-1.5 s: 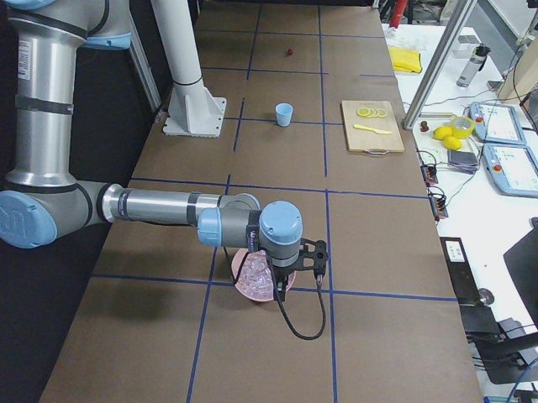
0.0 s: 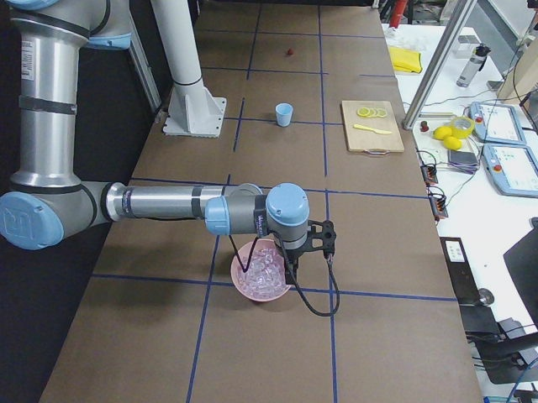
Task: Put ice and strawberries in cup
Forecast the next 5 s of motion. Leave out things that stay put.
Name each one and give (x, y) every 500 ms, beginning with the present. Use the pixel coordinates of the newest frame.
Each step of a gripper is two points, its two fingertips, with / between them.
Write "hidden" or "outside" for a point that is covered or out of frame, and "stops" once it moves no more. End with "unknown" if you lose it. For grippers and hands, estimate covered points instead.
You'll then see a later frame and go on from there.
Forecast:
robot's right gripper: (293, 246)/(292, 277) (293, 245)/(293, 275) (290, 219)/(289, 247) (274, 227)/(272, 253) (262, 238)/(258, 264) (256, 248)/(254, 268) (254, 253)/(253, 273) (252, 253)/(251, 272) (253, 257)/(253, 276) stops

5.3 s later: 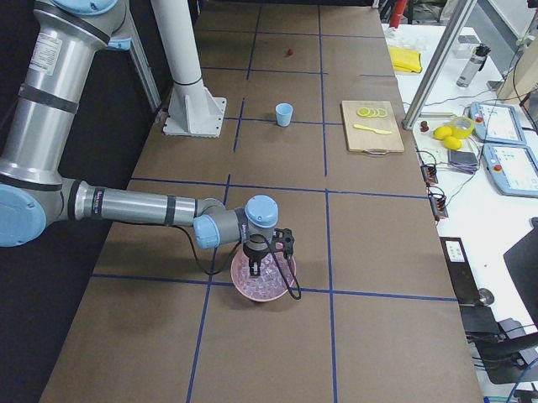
clear ice cube: (255, 275) (256, 272) (257, 260) (258, 241) (268, 201) (279, 158) (289, 115) (289, 104) (287, 100) (283, 105) hidden
robot's right gripper: (253, 258)/(253, 274) (254, 258)/(254, 271) (255, 257)/(255, 263) (259, 232)/(259, 239) (281, 193)/(282, 199) (293, 139)/(293, 144) (291, 109)/(291, 113) (289, 98)/(289, 101) (287, 98)/(287, 101) (284, 103)/(283, 106) (283, 104)/(282, 107)

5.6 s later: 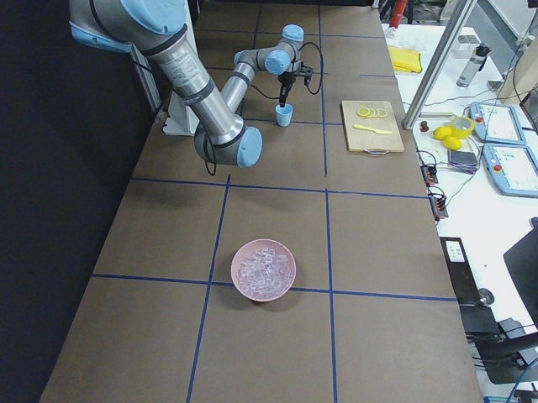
robot's right gripper: (284, 100)/(282, 106) (285, 95)/(283, 104) (292, 97)/(289, 111) (285, 117)/(285, 132) (278, 151)/(281, 169) (273, 186)/(278, 206) (268, 223)/(276, 245) (262, 243)/(272, 267) (262, 255)/(272, 279) (263, 263)/(271, 285) (262, 265)/(270, 285)

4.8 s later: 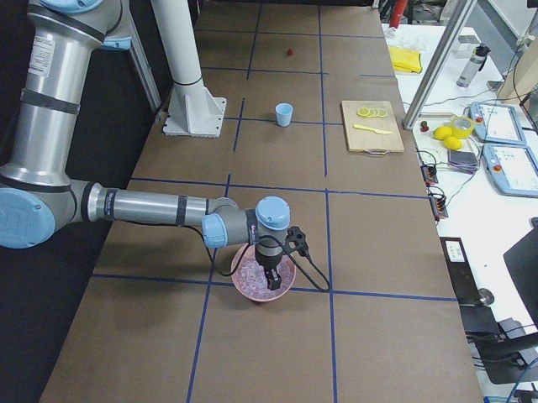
clear ice cube: (266, 290) (266, 290) (266, 290) (266, 290) (266, 290) (266, 290) (266, 289) (266, 288) (271, 270) (278, 247) (285, 224)
robot's right gripper: (262, 265)/(270, 286) (262, 266)/(269, 285) (260, 268)/(267, 287) (258, 271)/(265, 289) (258, 273)/(264, 290) (258, 277)/(262, 288) (258, 277)/(262, 288) (258, 278)/(260, 284) (252, 272)/(254, 279) (252, 262)/(254, 268) (278, 220)/(280, 225)

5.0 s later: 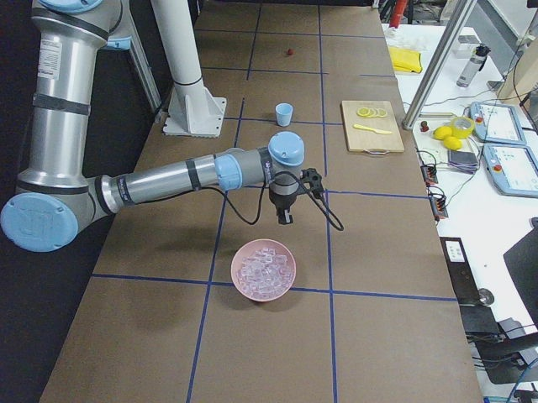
clear ice cube: (286, 222) (287, 185) (287, 148) (288, 111) (288, 106) hidden hidden hidden hidden hidden hidden
robot's right gripper: (279, 216)/(281, 222) (291, 160)/(292, 165) (287, 118)/(287, 122) (288, 106)/(288, 109) (288, 103)/(288, 106) (285, 101)/(285, 105) (285, 100)/(285, 104) (285, 94)/(285, 105) (291, 93)/(290, 107) (292, 111)/(293, 126) (289, 144)/(291, 162)

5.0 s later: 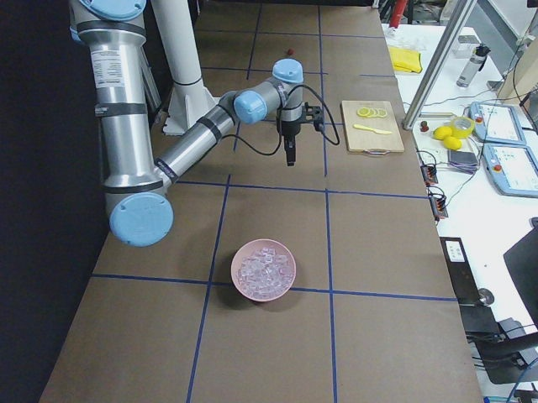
clear ice cube: (272, 284) (272, 284) (272, 284) (272, 284) (272, 284) (272, 284) (272, 284) (272, 284) (271, 268) (270, 252) (269, 244)
robot's right gripper: (289, 147)/(291, 165) (282, 206)/(286, 230) (278, 243)/(283, 268) (279, 252)/(283, 278) (271, 253)/(276, 278) (268, 256)/(272, 281) (267, 261)/(270, 284) (267, 264)/(270, 281) (268, 269)/(269, 275) (266, 253)/(268, 259) (276, 211)/(277, 216)

